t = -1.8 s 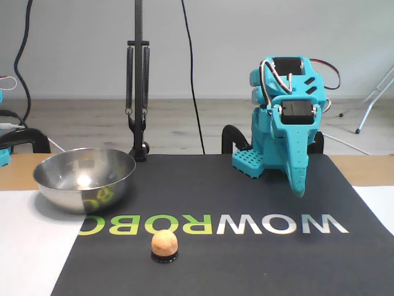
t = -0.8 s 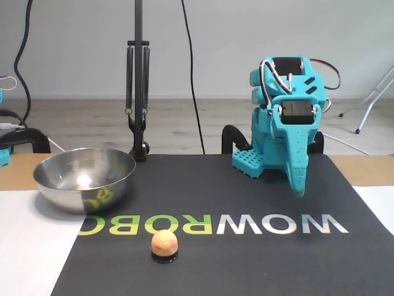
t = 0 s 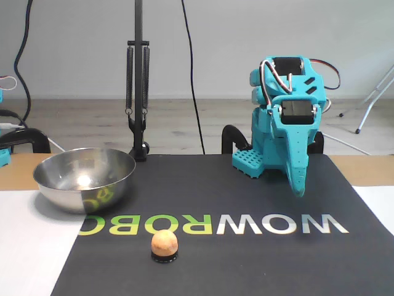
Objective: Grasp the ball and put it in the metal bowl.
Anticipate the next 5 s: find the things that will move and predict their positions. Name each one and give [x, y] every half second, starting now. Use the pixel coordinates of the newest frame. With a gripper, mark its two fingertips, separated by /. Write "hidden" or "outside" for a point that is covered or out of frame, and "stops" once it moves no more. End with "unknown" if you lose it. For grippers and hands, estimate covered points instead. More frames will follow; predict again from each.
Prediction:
gripper: [298, 192]/[298, 192] [298, 192]/[298, 192] [298, 192]/[298, 192] [298, 192]/[298, 192] [291, 184]/[291, 184] [265, 173]/[265, 173] [230, 167]/[230, 167] [202, 185]/[202, 185] [176, 205]/[176, 205] [164, 207]/[164, 207] [163, 218]/[163, 218]

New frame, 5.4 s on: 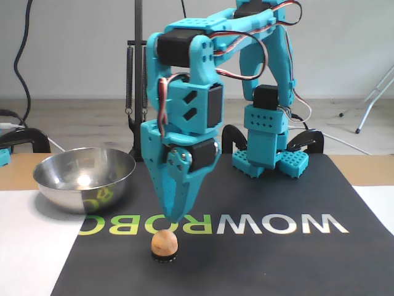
gripper: [173, 222]/[173, 222] [170, 231]/[170, 231] [167, 233]/[167, 233] [167, 234]/[181, 242] [166, 234]/[181, 242] [163, 233]/[177, 241] [163, 233]/[177, 241] [163, 233]/[177, 241] [164, 233]/[177, 241] [170, 227]/[184, 235] [169, 224]/[183, 231]

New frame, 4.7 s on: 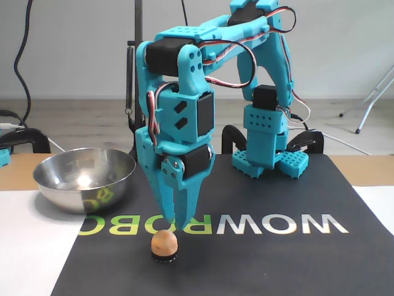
wooden ball with black cap: [164, 245] [164, 245] [164, 245] [164, 245] [164, 245] [164, 245] [165, 245] [167, 246] [165, 245] [164, 222] [164, 182]
gripper: [172, 225]/[185, 232] [168, 223]/[181, 231] [161, 225]/[195, 245] [159, 225]/[192, 245] [157, 232]/[190, 253] [154, 235]/[186, 257] [156, 238]/[188, 260] [160, 242]/[194, 265] [160, 243]/[187, 261] [157, 227]/[183, 245] [159, 180]/[179, 195]

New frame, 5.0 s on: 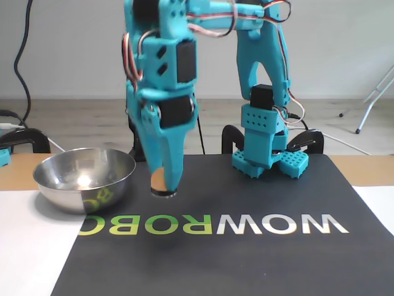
wooden ball with black cap: [164, 182] [128, 155] [108, 142] [98, 138] [95, 143] [91, 144] [87, 153] [86, 157] [86, 157] [86, 157] [86, 161]
gripper: [159, 180]/[179, 195] [129, 153]/[122, 166] [105, 137]/[87, 145] [100, 131]/[69, 134] [101, 143]/[68, 147] [97, 150]/[64, 154] [92, 157]/[59, 161] stops

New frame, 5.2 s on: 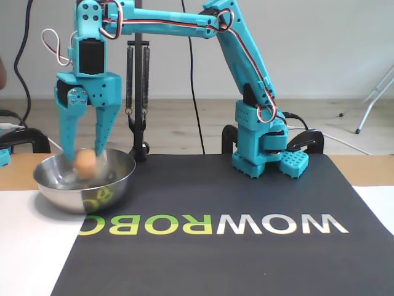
wooden ball with black cap: [86, 163] [86, 182] stops
gripper: [92, 156]/[48, 162] [92, 155]/[41, 161] [92, 156]/[81, 158] [96, 156]/[96, 156] [121, 145]/[121, 145] [178, 140]/[178, 140] [245, 141]/[245, 141] [293, 149]/[293, 149] [318, 185]/[318, 185] stops

